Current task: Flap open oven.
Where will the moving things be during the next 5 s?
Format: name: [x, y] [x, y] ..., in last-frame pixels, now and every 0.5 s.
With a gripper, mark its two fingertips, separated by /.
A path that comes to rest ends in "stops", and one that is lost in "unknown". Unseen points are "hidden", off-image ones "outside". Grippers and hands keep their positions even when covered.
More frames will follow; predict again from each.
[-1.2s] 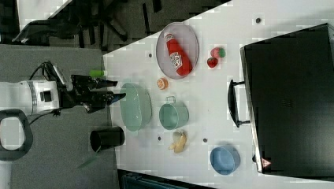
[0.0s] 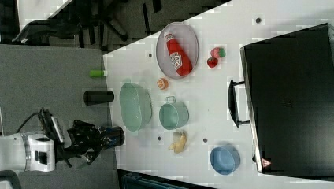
oven door with black handle: [248, 102] [248, 102] [248, 102] [248, 102] [248, 102] [248, 102] [247, 102] [244, 102] [239, 102] [235, 102] [236, 101]
black two-finger gripper: [117, 141]/[120, 131] [149, 134]/[148, 127] [181, 127]/[177, 123] [206, 120]/[203, 117] [229, 113]/[229, 111] [247, 108]/[248, 106] [244, 107]/[244, 105] [240, 107]/[240, 104] [229, 105]/[228, 103] [217, 103]/[216, 100] [204, 101]/[203, 98]

